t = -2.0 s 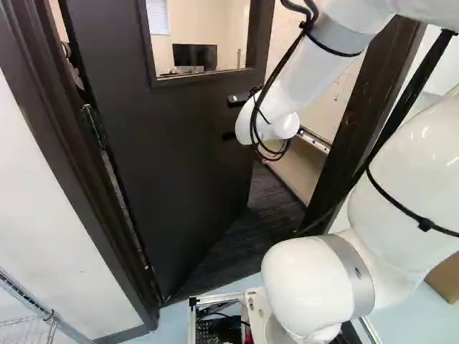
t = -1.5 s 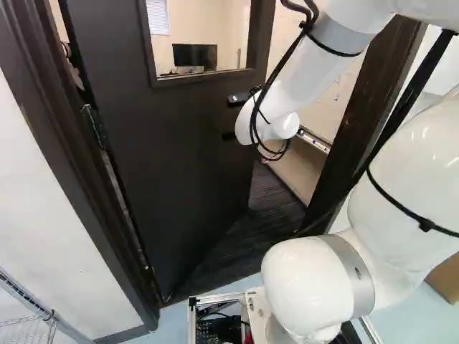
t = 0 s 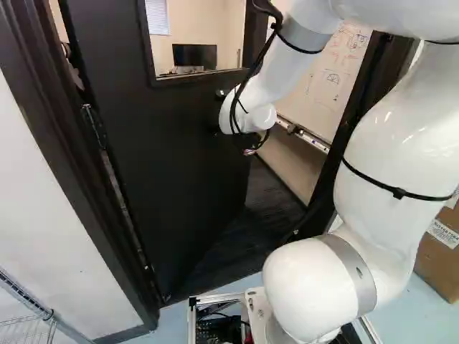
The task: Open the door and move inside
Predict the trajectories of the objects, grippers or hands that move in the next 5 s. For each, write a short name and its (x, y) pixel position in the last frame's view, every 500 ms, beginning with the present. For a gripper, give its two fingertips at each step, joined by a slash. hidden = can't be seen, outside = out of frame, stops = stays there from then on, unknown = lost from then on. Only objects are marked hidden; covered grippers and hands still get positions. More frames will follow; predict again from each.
dark door with window: (177, 118) (173, 117) (169, 116) (165, 115) (160, 115) (155, 115) (150, 115) (145, 115) (140, 115) (134, 115) (128, 117)
robot's right gripper: (214, 130)/(240, 126) (209, 127)/(235, 124) (204, 125)/(230, 123) (198, 124)/(224, 123) (192, 123)/(218, 122) (185, 122)/(211, 121) (179, 122)/(204, 120) (172, 121)/(197, 119) (164, 121)/(190, 119) (157, 121)/(183, 119) (149, 122)/(175, 118)

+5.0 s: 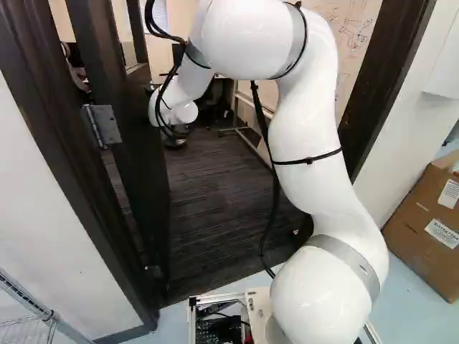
dark door with window: (128, 117) (123, 118) (117, 121) (112, 123) stops
robot's right gripper: (149, 122)/(175, 118) (141, 123)/(167, 118) (132, 124)/(159, 118) (131, 124)/(157, 118) (140, 124)/(166, 118) (150, 123)/(176, 118) (161, 123)/(186, 118) (171, 122)/(196, 118) (182, 122)/(206, 118) (189, 121)/(214, 118) (192, 122)/(217, 119)

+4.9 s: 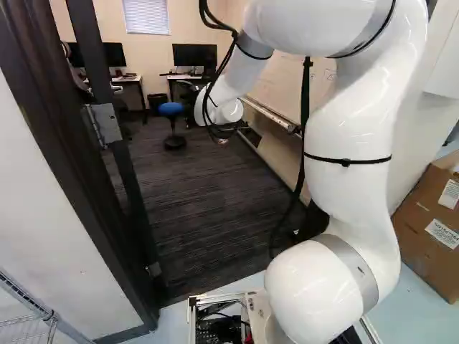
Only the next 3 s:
robot's right gripper: (191, 122)/(216, 118) (197, 124)/(222, 120) (206, 128)/(232, 125) (219, 136)/(246, 134) (229, 145)/(258, 143) (235, 152)/(265, 151) (237, 156)/(268, 154)

